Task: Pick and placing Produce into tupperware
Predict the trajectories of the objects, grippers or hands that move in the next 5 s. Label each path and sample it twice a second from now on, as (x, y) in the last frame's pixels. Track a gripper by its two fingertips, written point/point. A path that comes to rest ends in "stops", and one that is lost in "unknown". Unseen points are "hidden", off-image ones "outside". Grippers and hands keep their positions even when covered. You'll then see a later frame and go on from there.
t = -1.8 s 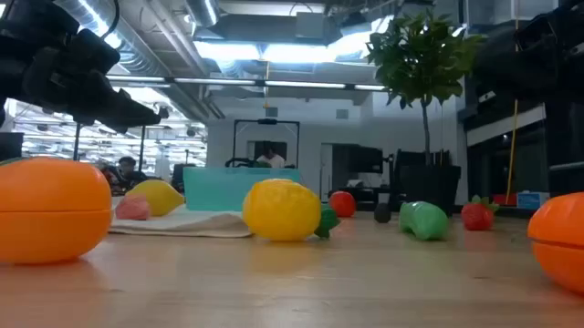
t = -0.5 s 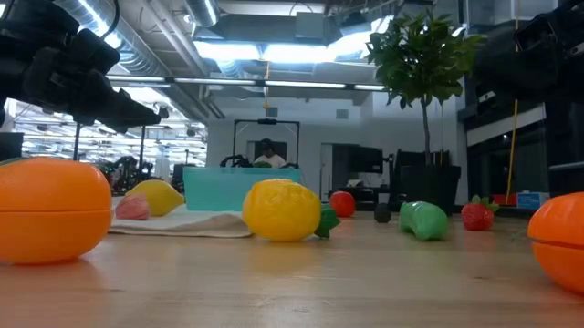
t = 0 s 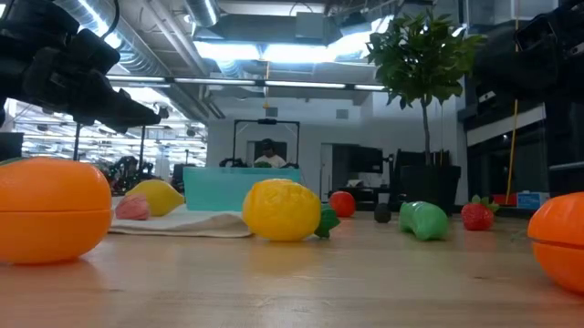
robot's left gripper: (158, 121)/(151, 117) (158, 121)/(151, 117) (158, 121)/(151, 117) (158, 121)/(151, 117) (161, 113)/(154, 109) (162, 80)/(152, 73) (160, 81)/(149, 74) (167, 90)/(160, 84) (167, 109)/(165, 107) (170, 101)/(170, 101) (171, 102)/(169, 100)
robot's right gripper: (482, 64)/(475, 68) (482, 64)/(475, 69) (482, 64)/(475, 68) (482, 64)/(475, 68) (468, 70)/(463, 73) (472, 71)/(466, 75) (478, 71)/(472, 75) (478, 71)/(471, 75) (472, 78)/(466, 82) (448, 84)/(444, 88) (417, 81)/(415, 84)

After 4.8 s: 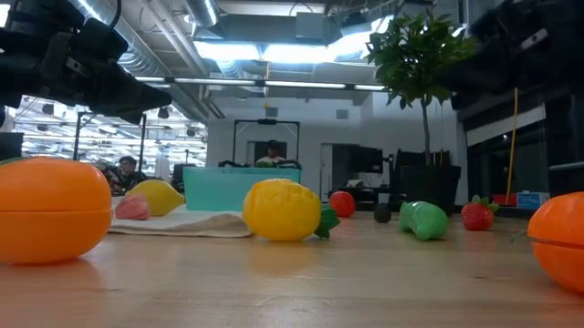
robot's left gripper: (171, 101)/(169, 101) (171, 102)/(168, 100) (172, 103)/(168, 100) (171, 102)/(169, 101) (170, 104)/(169, 104) (166, 120)/(163, 118) (166, 124)/(161, 121) stops
robot's right gripper: (433, 74)/(429, 78) (397, 76)/(395, 79) (384, 65)/(376, 79) (373, 84)/(371, 96) (342, 115)/(357, 121) (329, 131)/(351, 141) (336, 166)/(362, 171) (332, 184)/(358, 187) (329, 194)/(355, 196) (324, 215)/(349, 214) (326, 215)/(349, 213)

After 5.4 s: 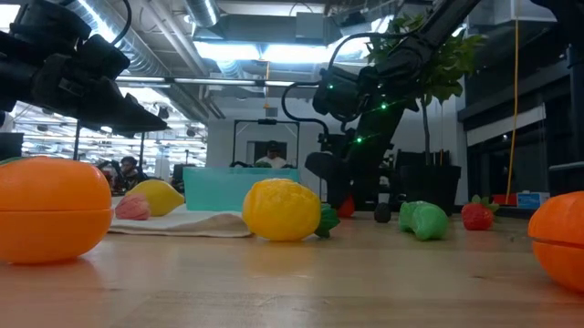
red toy tomato: (341, 205) (341, 198) (341, 163) (344, 122) (342, 112) (340, 77) (330, 84) (314, 93) (272, 113) (273, 123) (274, 133)
robot's left gripper: (164, 127)/(160, 125) (164, 127)/(161, 125) (165, 126)/(161, 124) (168, 118)/(163, 114) (173, 94)/(170, 91) (174, 89)/(171, 86) (178, 93)/(175, 90) (178, 93)/(176, 90) (178, 94)/(176, 93) (177, 99)/(175, 97) (178, 99)/(174, 97)
robot's right gripper: (330, 214)/(346, 213) (332, 213)/(347, 212) (330, 163)/(341, 165) (338, 141)/(345, 145) (330, 112)/(328, 121) (335, 64)/(325, 74) (318, 83)/(315, 91) (300, 94)/(300, 102) (259, 114)/(265, 120) (249, 125)/(257, 128) (264, 138)/(274, 141)

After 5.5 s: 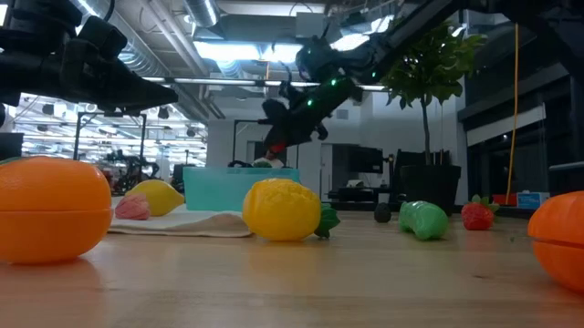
red toy tomato: (276, 142) (270, 159) hidden hidden hidden hidden hidden hidden hidden hidden hidden
robot's left gripper: (177, 99)/(175, 97) (177, 99)/(175, 97) (178, 99)/(174, 96) (178, 100)/(174, 96) (178, 98)/(174, 95) (179, 89)/(175, 86) stops
robot's right gripper: (266, 147)/(276, 149) (264, 162)/(275, 164) (263, 163)/(276, 165) (258, 150)/(269, 151) (271, 115)/(278, 118) (332, 79)/(330, 86) (371, 87)/(361, 96) (373, 86)/(361, 96) (382, 114)/(368, 121) (382, 97)/(371, 101) (380, 96)/(371, 101)

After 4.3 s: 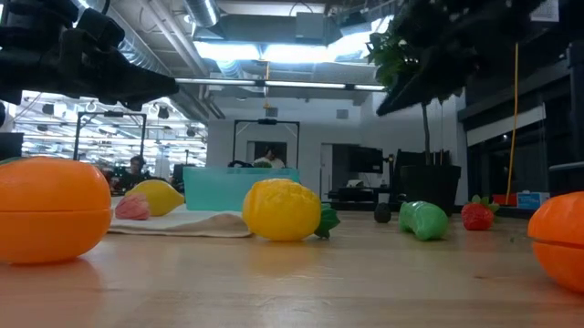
dark toy blackberry: (382, 213) (382, 213) (382, 213) (382, 213) (382, 213) (382, 213) (372, 207) (359, 200) (346, 192) (335, 132) (341, 97)
robot's left gripper: (178, 89)/(175, 86) (179, 89)/(174, 85) (177, 98)/(173, 94) (177, 98)/(173, 94) (178, 98)/(173, 94) (177, 99)/(172, 95) (177, 98)/(173, 95) (177, 98)/(173, 95) (177, 98)/(173, 95) (178, 98)/(173, 94) (174, 75)/(166, 70)
robot's right gripper: (390, 106)/(377, 111) (380, 95)/(370, 100) (389, 138)/(381, 142) (383, 188)/(379, 185) (380, 214)/(379, 209) (377, 225)/(376, 219) (377, 224)/(376, 221) (376, 223)/(376, 221) (338, 187)/(339, 188) (319, 121)/(319, 125) (339, 93)/(336, 97)

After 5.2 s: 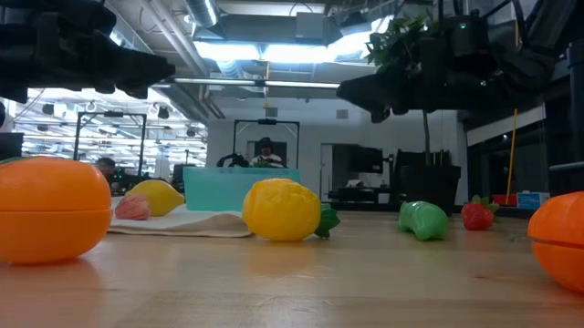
dark toy blackberry: (347, 90) (345, 97) (305, 114) (285, 127) (280, 139) (269, 154) (272, 167) hidden hidden hidden hidden
robot's left gripper: (174, 70)/(166, 65) (180, 77)/(176, 73) (180, 79)/(176, 76) (179, 90)/(174, 86) stops
robot's right gripper: (339, 88)/(336, 92) (335, 97)/(334, 101) (298, 106)/(300, 109) (267, 141)/(269, 142) (272, 146)/(275, 147) (267, 160)/(270, 161) (269, 172)/(273, 172) (268, 170)/(275, 171) (278, 139)/(282, 143) (336, 98)/(336, 103) (382, 82)/(377, 89)

